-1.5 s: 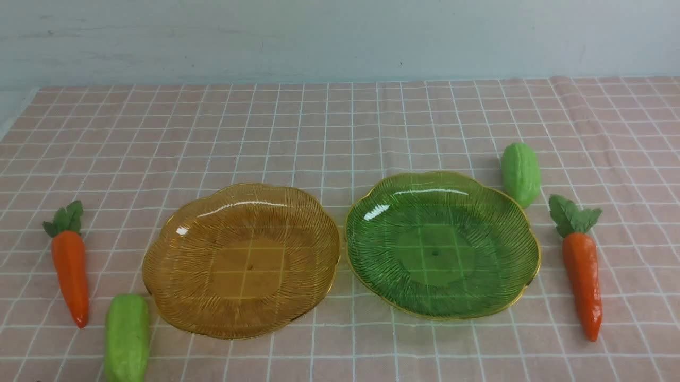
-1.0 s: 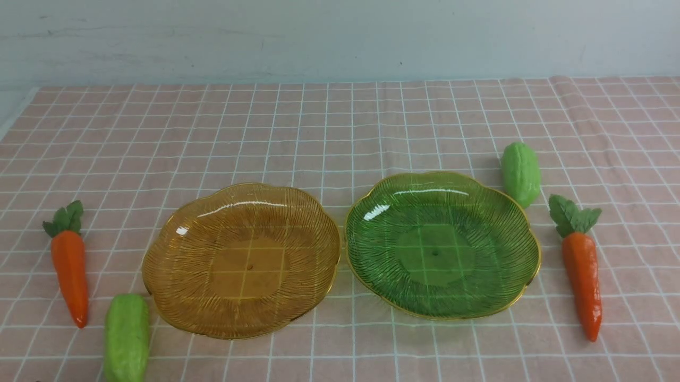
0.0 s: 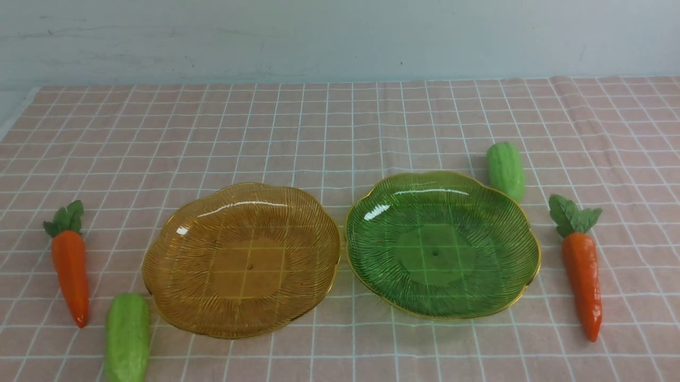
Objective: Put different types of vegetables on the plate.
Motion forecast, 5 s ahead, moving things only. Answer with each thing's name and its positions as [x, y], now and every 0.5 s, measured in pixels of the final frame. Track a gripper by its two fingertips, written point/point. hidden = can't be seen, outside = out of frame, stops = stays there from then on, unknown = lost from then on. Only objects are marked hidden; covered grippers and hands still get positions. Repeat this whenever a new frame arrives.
orange carrot with leaves: [69, 263] [69, 263] [69, 263] [81, 238] [101, 196] [138, 204] [179, 223] [220, 243] [228, 247] stops
orange carrot with leaves: [580, 264] [580, 264] [580, 264] [580, 264] [580, 264] [574, 231] [566, 190] [558, 148] [446, 181] [308, 233] [278, 245]
green gourd: [506, 174] [495, 173] [485, 172] stops
left gripper: outside outside [79, 251]/[45, 259] [92, 234]/[59, 241] [115, 205]/[82, 210] [122, 199]/[90, 203] [125, 199]/[93, 202] [127, 198]/[97, 201] [122, 249]/[84, 254] [116, 312]/[67, 322] [118, 329]/[66, 338]
right gripper: outside outside outside outside outside outside outside [541, 168]/[574, 166] [432, 198]/[465, 197] [296, 235]/[329, 235] [330, 202]/[358, 200]

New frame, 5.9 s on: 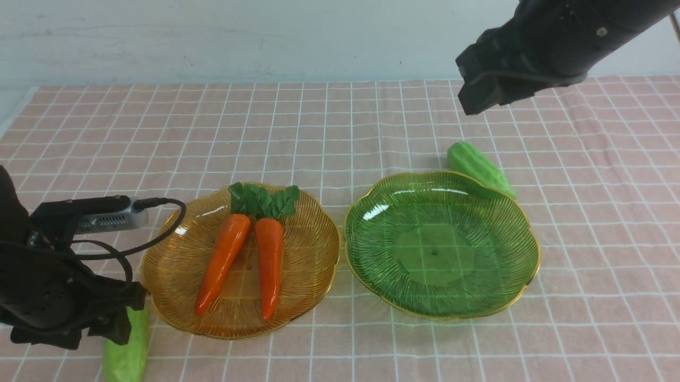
green gourd: [127, 340] [121, 341] [164, 263] [264, 218] [390, 213] [415, 245] stops
green gourd: [480, 172] [480, 172] [480, 172] [480, 172] [480, 172] [480, 172] [499, 138] [571, 89] [508, 203] [457, 231] [457, 231]
left gripper: [125, 340]/[72, 345] [134, 361]/[82, 363] [184, 289]/[137, 286] [283, 242]/[241, 236] [403, 235]/[366, 225] [431, 242]/[382, 229] [397, 194]/[380, 188] [325, 117]/[312, 110] [207, 244]/[130, 291] [85, 274]/[59, 337] [53, 264]/[28, 333]
right gripper: [466, 108]/[483, 104] [467, 109]/[484, 105] [544, 89]/[560, 84] [544, 94]/[565, 93] [475, 122]/[503, 125] [463, 155]/[497, 155] [475, 121]/[514, 123] [537, 73]/[586, 68] [475, 187]/[522, 186] [472, 193]/[517, 192] outside

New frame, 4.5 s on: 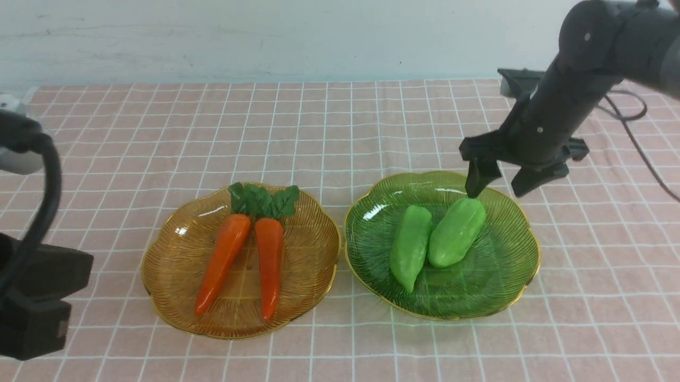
left gripper: [85, 274]/[59, 337] [53, 264]/[28, 333] [40, 258]/[15, 331] outside outside [21, 316]/[0, 355] outside outside outside outside outside

